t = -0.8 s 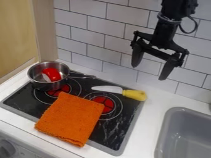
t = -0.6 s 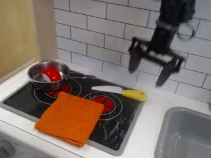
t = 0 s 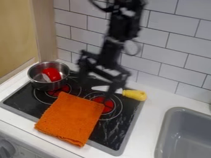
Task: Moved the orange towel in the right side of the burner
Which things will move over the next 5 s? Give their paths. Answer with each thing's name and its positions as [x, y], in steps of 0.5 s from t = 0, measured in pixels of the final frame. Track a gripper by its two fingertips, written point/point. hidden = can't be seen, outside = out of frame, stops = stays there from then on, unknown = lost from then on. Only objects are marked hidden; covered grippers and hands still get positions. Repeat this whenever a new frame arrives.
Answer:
orange towel: [70, 118] [70, 118] [70, 118] [70, 118] [75, 119] [92, 122] [110, 126] [120, 127] [125, 131] [127, 133] [128, 134]
black robot gripper: [80, 86]/[106, 100] [52, 101]/[79, 115] [48, 107]/[74, 119] [53, 110]/[77, 121] [63, 112]/[86, 124] [79, 116]/[103, 128] [96, 120]/[122, 131] [107, 122]/[135, 132] [111, 124]/[140, 135] [113, 112]/[144, 123] [114, 95]/[146, 107]

